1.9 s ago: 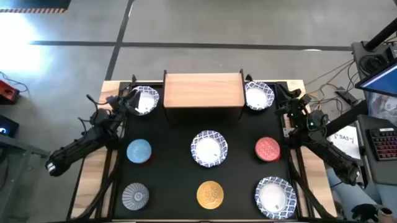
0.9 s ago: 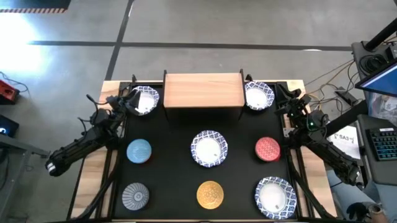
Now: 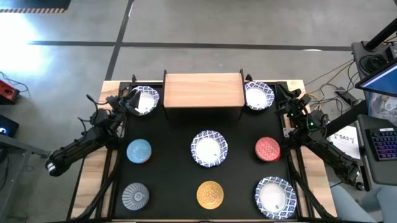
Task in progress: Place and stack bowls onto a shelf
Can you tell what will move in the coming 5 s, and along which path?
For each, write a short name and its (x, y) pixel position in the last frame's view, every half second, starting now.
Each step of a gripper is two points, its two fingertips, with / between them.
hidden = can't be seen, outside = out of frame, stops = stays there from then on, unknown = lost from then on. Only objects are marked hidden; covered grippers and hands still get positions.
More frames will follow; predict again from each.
robot's right gripper: (273, 86)/(274, 84) (273, 86)/(274, 84) (278, 82)/(280, 80) stops

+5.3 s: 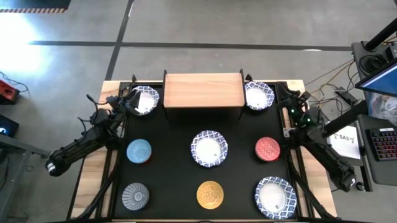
robot's right gripper: (275, 83)/(277, 82) (270, 89)/(272, 89) (268, 95)/(271, 95) (260, 105)/(262, 105) (253, 117)/(255, 116) (253, 134)/(255, 134) (252, 149)/(254, 148) (248, 153)/(252, 151) (255, 150)/(259, 148) (256, 155)/(260, 153) (256, 155)/(259, 152)

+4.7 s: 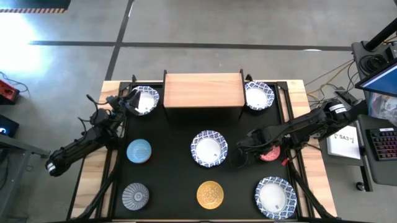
red patterned bowl: (267, 149) (267, 149) (267, 147) (251, 145) (233, 116) (231, 96) (232, 91) (231, 87) stops
robot's right gripper: (256, 155)/(260, 153) (256, 155)/(259, 152) (257, 155)/(257, 155) (239, 154)/(239, 154) (224, 125)/(224, 125) (224, 105)/(224, 105) (226, 96)/(226, 95) (223, 95)/(223, 95) stops

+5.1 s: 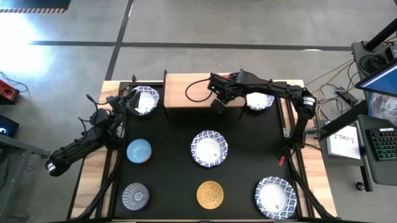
robot's right gripper: (222, 96)/(224, 93) (222, 96)/(225, 93) (217, 115)/(220, 111) (217, 147)/(219, 143) (221, 174)/(225, 168) (218, 185)/(222, 179) (215, 188)/(219, 182) (214, 187)/(218, 182) (215, 186)/(218, 181) (214, 186)/(216, 183) (216, 187)/(216, 187)

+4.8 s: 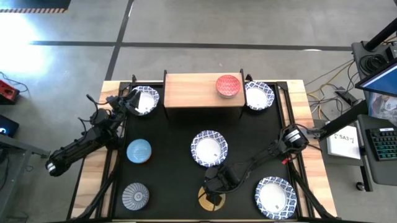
yellow patterned bowl: (212, 197) (212, 195) (211, 159) (218, 110) (225, 86) (228, 83) stops
robot's right gripper: (215, 186)/(215, 186) (214, 182)/(214, 182) (215, 148)/(215, 148) (222, 100)/(222, 100) (236, 78)/(236, 78) (240, 78)/(240, 78) (240, 78)/(240, 78) (237, 78)/(239, 77) (238, 72)/(242, 70) (236, 72)/(238, 70) (238, 68)/(241, 65)

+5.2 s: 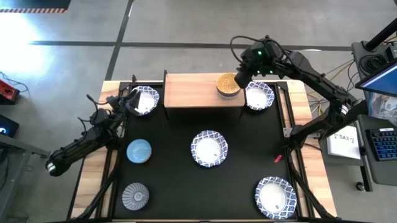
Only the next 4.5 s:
blue and orange bowl: (139, 151) (139, 151) (139, 151) (139, 151) (139, 151) (139, 151) (139, 151) (141, 151) (153, 148) (183, 149)
robot's left gripper: (138, 90)/(141, 92) (142, 93)/(144, 96) (151, 108)/(153, 110) (159, 125)/(161, 126) (147, 137)/(153, 139) (143, 156)/(149, 160) (139, 159)/(144, 164) (144, 162)/(145, 163) (157, 163)/(157, 163) (189, 162)/(189, 162)
robot's right gripper: (237, 68)/(239, 65) (237, 68)/(239, 65) (237, 68)/(239, 66) (237, 68)/(239, 66) (238, 70)/(240, 67) (238, 73)/(240, 71) (238, 75)/(240, 72) (239, 76)/(241, 74) (241, 78)/(243, 75) (234, 93)/(234, 90)

